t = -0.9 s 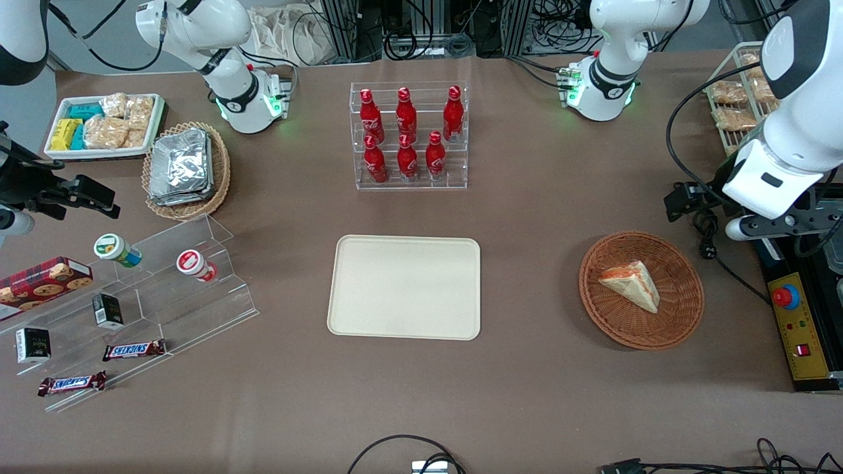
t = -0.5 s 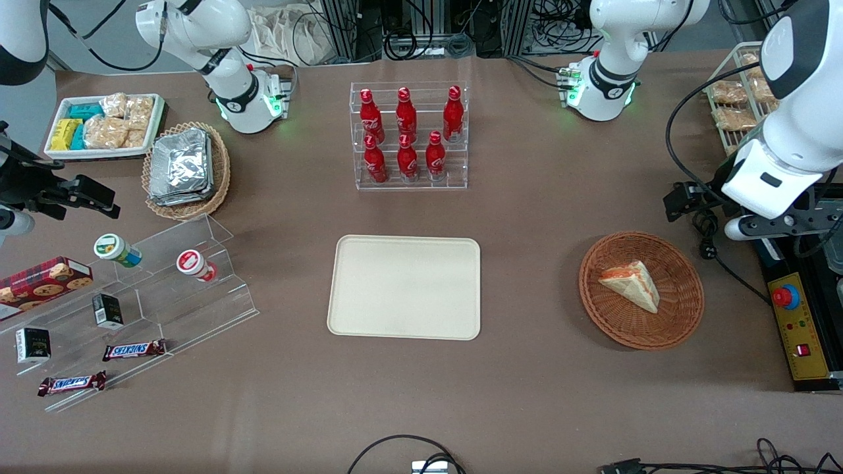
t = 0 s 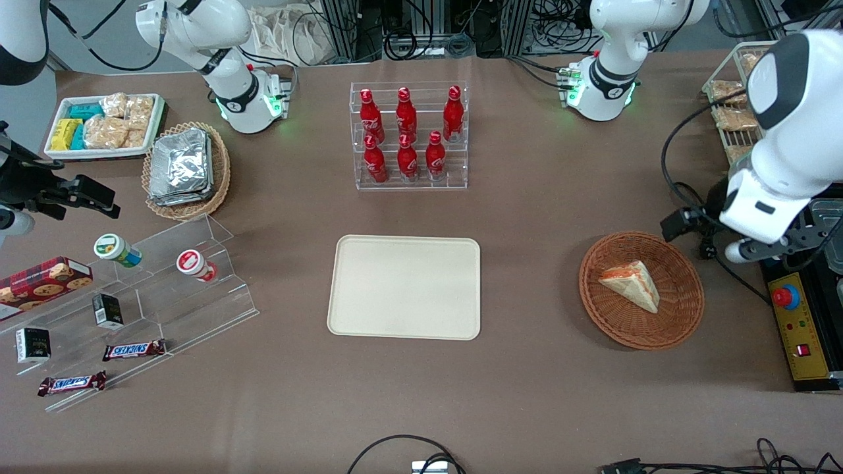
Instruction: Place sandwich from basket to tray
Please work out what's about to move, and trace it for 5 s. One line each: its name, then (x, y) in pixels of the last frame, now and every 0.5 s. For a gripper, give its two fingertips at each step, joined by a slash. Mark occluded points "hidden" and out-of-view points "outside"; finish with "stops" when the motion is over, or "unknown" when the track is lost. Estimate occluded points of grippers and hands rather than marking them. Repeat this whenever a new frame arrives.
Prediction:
triangular sandwich: (632, 286) (632, 286) (632, 286) (632, 286) (633, 286) (645, 288) (647, 281) (598, 273) (538, 284) (478, 296) (456, 299)
gripper: (668, 236)/(714, 226) (648, 276)/(680, 254) (628, 280)/(653, 257) (623, 283)/(646, 260) (623, 283)/(639, 266) (634, 277)/(643, 270) (667, 265)/(676, 265) (585, 239)/(595, 240) (478, 249)/(487, 250) (451, 281)/(458, 281) (455, 284)/(463, 285)

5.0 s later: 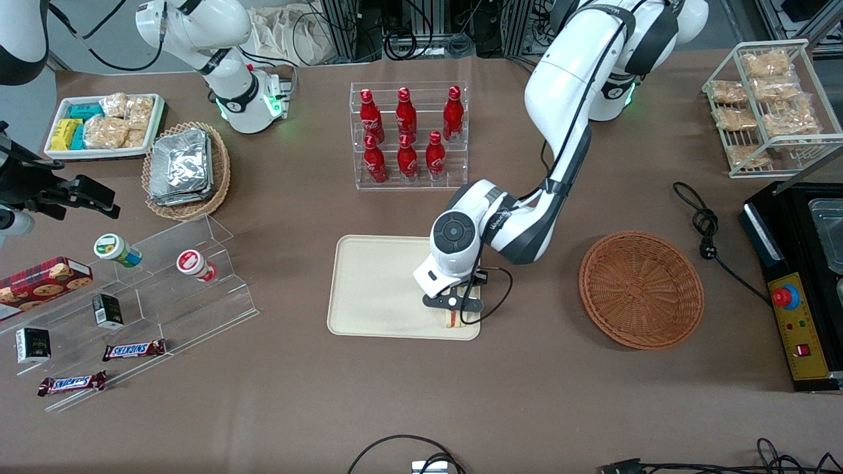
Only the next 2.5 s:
gripper: (456, 284)/(463, 284) (449, 287)/(475, 289) (493, 303)/(536, 298) (585, 282)/(630, 277) (664, 256)/(712, 255) (646, 220)/(695, 221)

